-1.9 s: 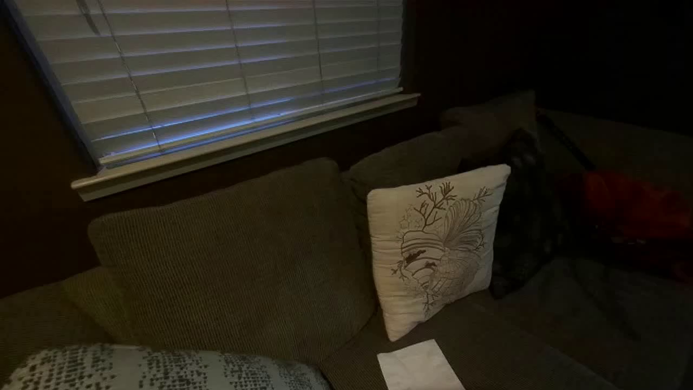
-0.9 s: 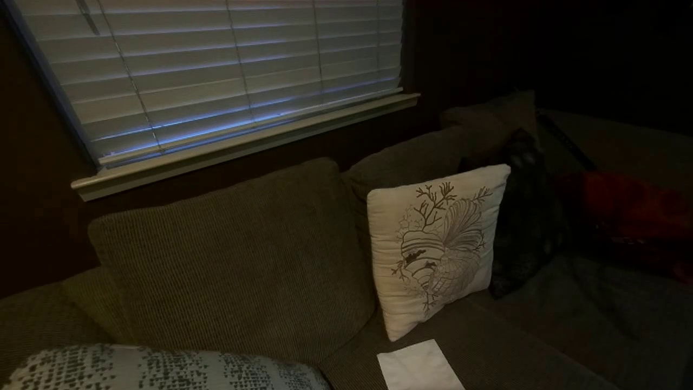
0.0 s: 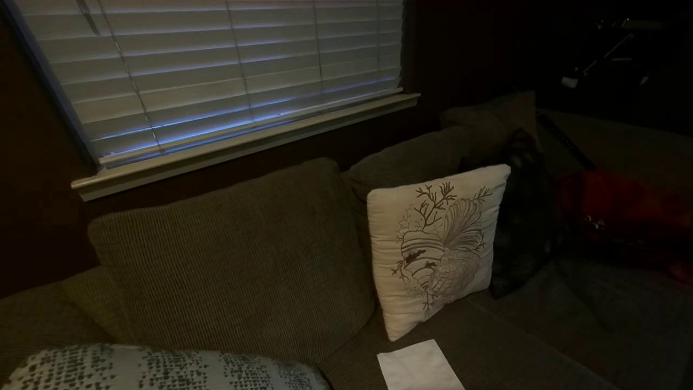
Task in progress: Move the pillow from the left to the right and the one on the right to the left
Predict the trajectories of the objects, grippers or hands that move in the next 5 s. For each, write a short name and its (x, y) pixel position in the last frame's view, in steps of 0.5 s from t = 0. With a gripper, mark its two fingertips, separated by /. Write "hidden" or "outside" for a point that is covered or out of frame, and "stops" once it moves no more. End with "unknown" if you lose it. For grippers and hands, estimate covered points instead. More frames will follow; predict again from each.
white embroidered pillow: (435, 245) (435, 245) (435, 245) (435, 245) (435, 245) (435, 245) (435, 245) (435, 246) (433, 247) (440, 247) (468, 249)
gripper: (617, 100)/(566, 103) (618, 101)/(566, 104) (595, 109)/(545, 112) (559, 131)/(516, 134) (530, 149)/(489, 150) (505, 163)/(467, 160) (490, 172)/(455, 167) (483, 184)/(450, 180) (473, 183)/(457, 181) (471, 183)/(468, 182) (500, 174)/(497, 174)

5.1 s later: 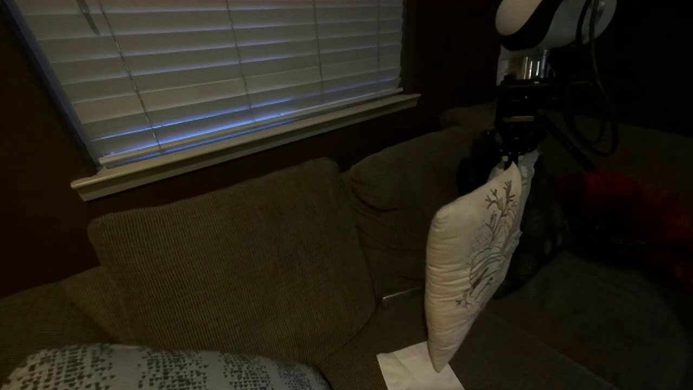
white embroidered pillow: (479, 249) (531, 255) (541, 245) (568, 239) (596, 233) (599, 236) (624, 232) (609, 228) (594, 224) (580, 217) (564, 217)
gripper: (513, 171)/(510, 171) (552, 162)/(548, 162) (576, 166)/(572, 166) (624, 162)/(619, 163) (636, 154)/(631, 154) (641, 160)/(637, 160) (662, 151)/(658, 151) (648, 147)/(644, 147) (617, 148)/(614, 148) (618, 138)/(613, 138) (606, 123)/(582, 122)

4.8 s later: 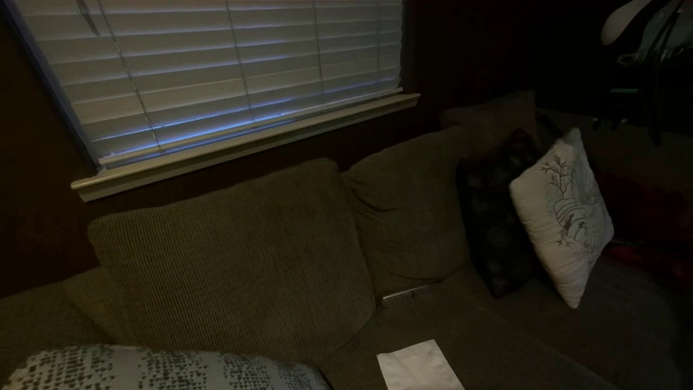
black patterned pillow: (511, 215) (511, 215) (511, 215) (511, 215) (511, 215) (511, 215) (510, 215) (510, 216) (508, 217) (502, 221) (492, 229)
gripper: (614, 128)/(597, 127) (590, 125)/(555, 122) (557, 134)/(521, 131) (530, 145)/(496, 142) (515, 153)/(484, 150) (506, 165)/(476, 163) (500, 176)/(475, 175) (491, 175)/(481, 175) (487, 169)/(486, 169) (493, 168)/(491, 168) (494, 160)/(492, 160)

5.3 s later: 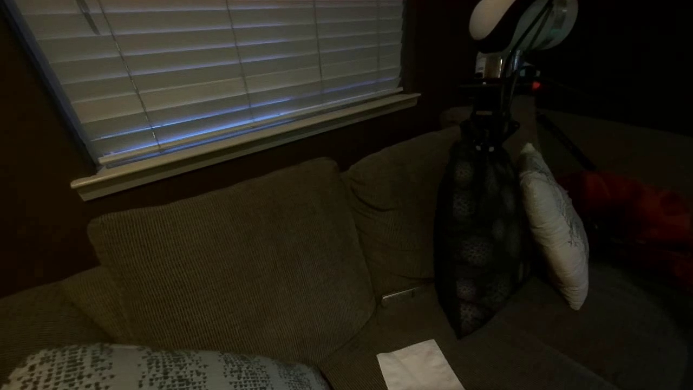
white embroidered pillow: (554, 224) (550, 227) (546, 227) (541, 229) (536, 231) (534, 231) (528, 231) stops
black patterned pillow: (483, 236) (478, 243) (475, 251) (467, 261) (459, 271) (447, 276) (439, 278) (433, 282) stops
gripper: (486, 160)/(484, 160) (482, 165)/(480, 165) (476, 177)/(474, 177) (456, 189)/(454, 189) (441, 201)/(439, 200) (423, 201)/(422, 201) (406, 208)/(405, 208) (395, 212)/(394, 211) (394, 210)/(389, 210) (395, 186)/(370, 187) (448, 157)/(410, 170)

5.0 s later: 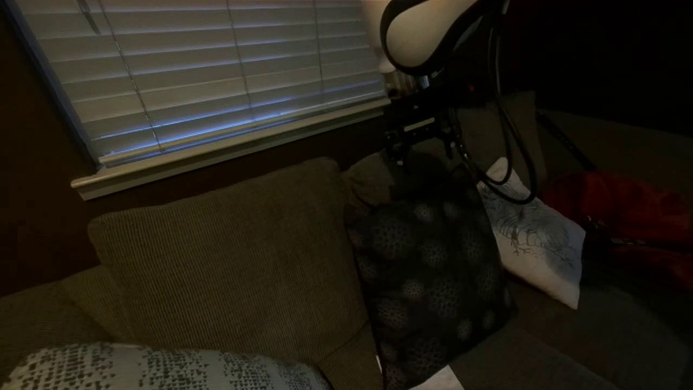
gripper: (448, 157)/(410, 170) (503, 144)/(467, 160) (525, 151)/(490, 164) (526, 150)/(489, 162) (551, 141)/(513, 151) (556, 133)/(520, 141) (551, 137)/(517, 143) (553, 124)/(522, 136) (553, 129)/(524, 142) (543, 143)/(515, 153) (531, 159)/(505, 169)

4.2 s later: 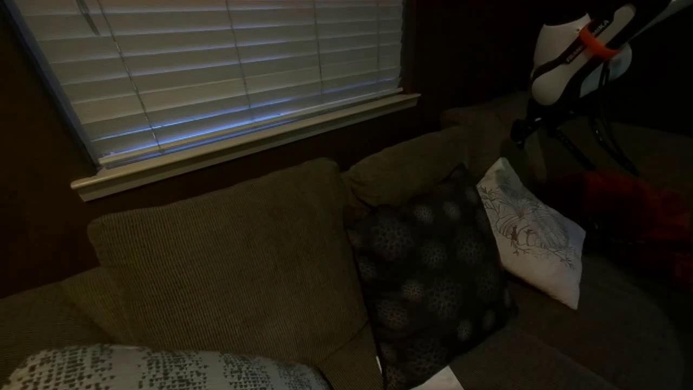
white embroidered pillow: (526, 232) (526, 233) (526, 234) (526, 235) (527, 236) (527, 238) (531, 237) (535, 236) (538, 237) (550, 236) (550, 235)
gripper: (550, 135)/(522, 146) (538, 149)/(511, 160) (526, 164)/(501, 175) (507, 178)/(484, 187) (498, 197)/(475, 201) (492, 199)/(478, 202) (491, 196)/(489, 196) (505, 185)/(505, 185) (518, 177)/(518, 177) (553, 169)/(552, 169) (556, 163)/(555, 163)

